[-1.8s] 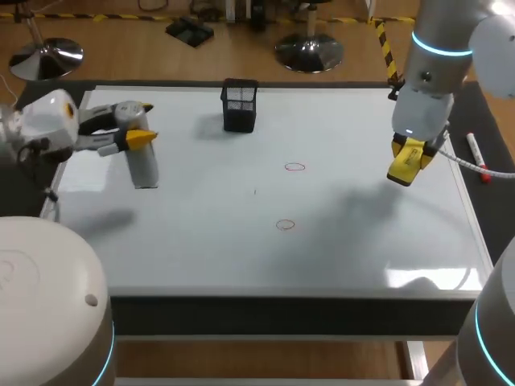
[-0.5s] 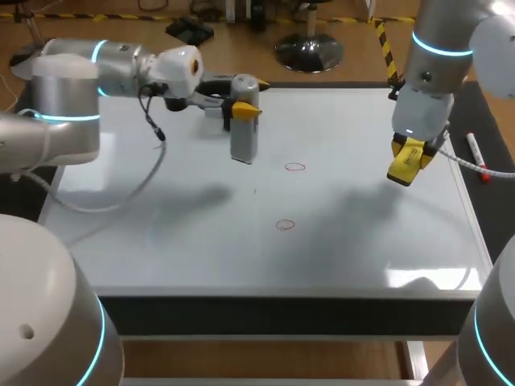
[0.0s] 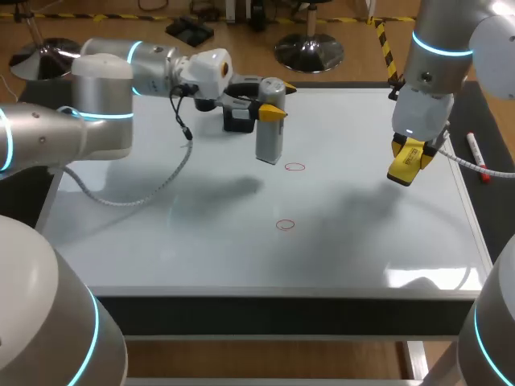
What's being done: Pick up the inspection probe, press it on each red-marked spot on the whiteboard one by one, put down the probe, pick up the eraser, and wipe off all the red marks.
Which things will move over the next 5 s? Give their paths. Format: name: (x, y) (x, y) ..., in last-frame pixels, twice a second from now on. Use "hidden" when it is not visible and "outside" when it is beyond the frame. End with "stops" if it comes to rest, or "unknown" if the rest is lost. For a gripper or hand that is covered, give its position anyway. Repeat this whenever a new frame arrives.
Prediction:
gray inspection probe: (270, 121) (288, 125) (294, 129) (297, 131) (298, 132) (298, 132) (294, 128) (279, 116) (262, 109) (269, 87) (283, 61)
robot's left gripper: (286, 99) (304, 103) (310, 106) (312, 108) (313, 109) (313, 109) (312, 108) (291, 91) (273, 84) (277, 67) (296, 34)

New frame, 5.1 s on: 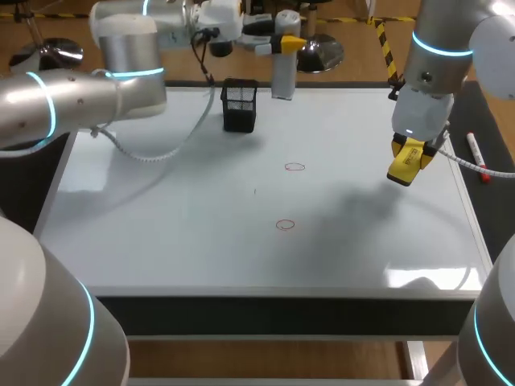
gray inspection probe: (286, 55) (291, 53) (296, 51) (300, 50) (300, 50) (300, 50) hidden hidden hidden hidden hidden
yellow whiteboard eraser: (407, 161) (407, 161) (407, 161) (402, 160) (369, 157) (308, 153) (284, 150) (280, 158) (284, 161) (290, 165) (300, 168)
robot's left gripper: (300, 30) (313, 23) stops
robot's right gripper: (411, 159) (411, 159) (411, 159) (411, 159) (374, 155) (306, 150) (285, 147) (281, 156) (287, 161) (290, 164) (300, 167)

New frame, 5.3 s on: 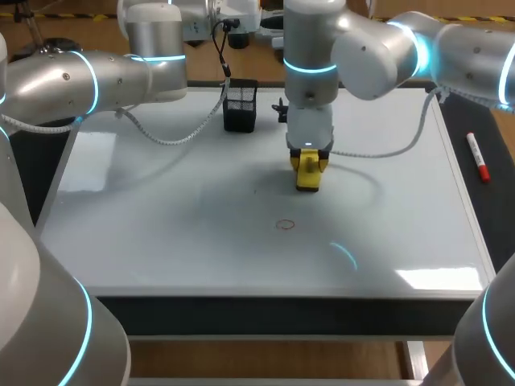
gray inspection probe: hidden (300, 50) (300, 50) (300, 50) (300, 50) (301, 51) (302, 57) (297, 76) (286, 102) (286, 129) (286, 156)
yellow whiteboard eraser: (309, 168) (318, 165) (350, 154) (388, 167) (404, 171) stops
robot's left gripper: (315, 25) (315, 25) (315, 25) (315, 25) (315, 25) (315, 25) (317, 30) (311, 52) (301, 80) (297, 111) (302, 136)
robot's right gripper: (310, 167) (319, 163) (354, 152) (394, 167) (409, 169) stops

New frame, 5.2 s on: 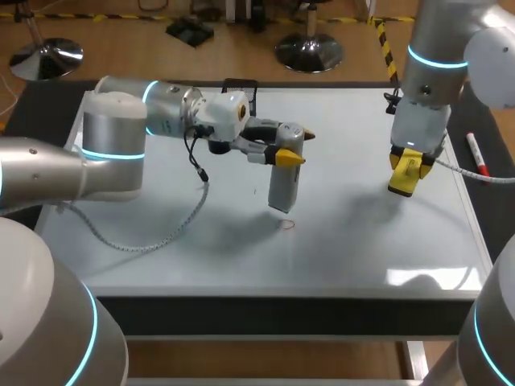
gray inspection probe: (286, 167) (285, 178) (288, 185) (286, 187) (287, 187) (284, 179) (275, 158) (257, 136) (237, 127) (220, 118) (212, 107)
robot's left gripper: (304, 145) (303, 157) (305, 164) (304, 166) (305, 166) (306, 166) (292, 138) (271, 114) (248, 106) (229, 94) (224, 84)

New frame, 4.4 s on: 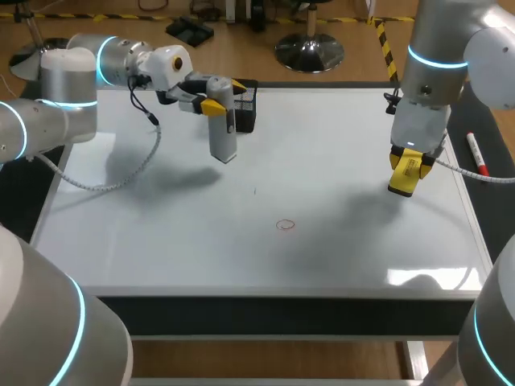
gray inspection probe: (221, 120) (214, 109) (209, 106) (207, 107) stops
yellow whiteboard eraser: (406, 171) (406, 171) (396, 174) (378, 180) (360, 185) (331, 196) (293, 210) (270, 218) (270, 220) (280, 221) (295, 219)
robot's left gripper: (232, 97) (224, 86) (217, 85) stops
robot's right gripper: (410, 170) (410, 170) (410, 170) (410, 170) (383, 179) (326, 187) (284, 207) (269, 218) (268, 219) (279, 220) (301, 223)

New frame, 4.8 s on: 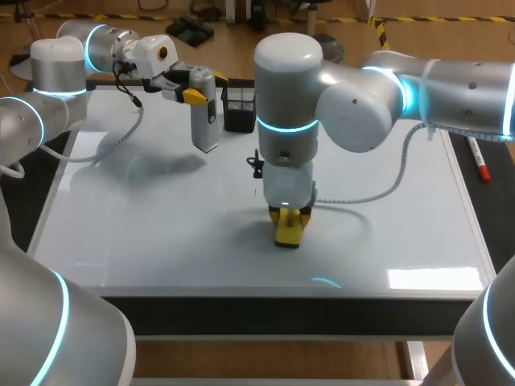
yellow whiteboard eraser: (290, 222) (303, 216) (316, 209) (323, 193) (327, 171) (320, 147) (314, 126) (309, 116) (304, 114) stops
robot's right gripper: (292, 222) (308, 224) (321, 207) (323, 206) (329, 170) (323, 143) (315, 123) (309, 114) (305, 113) (305, 115) (309, 114)

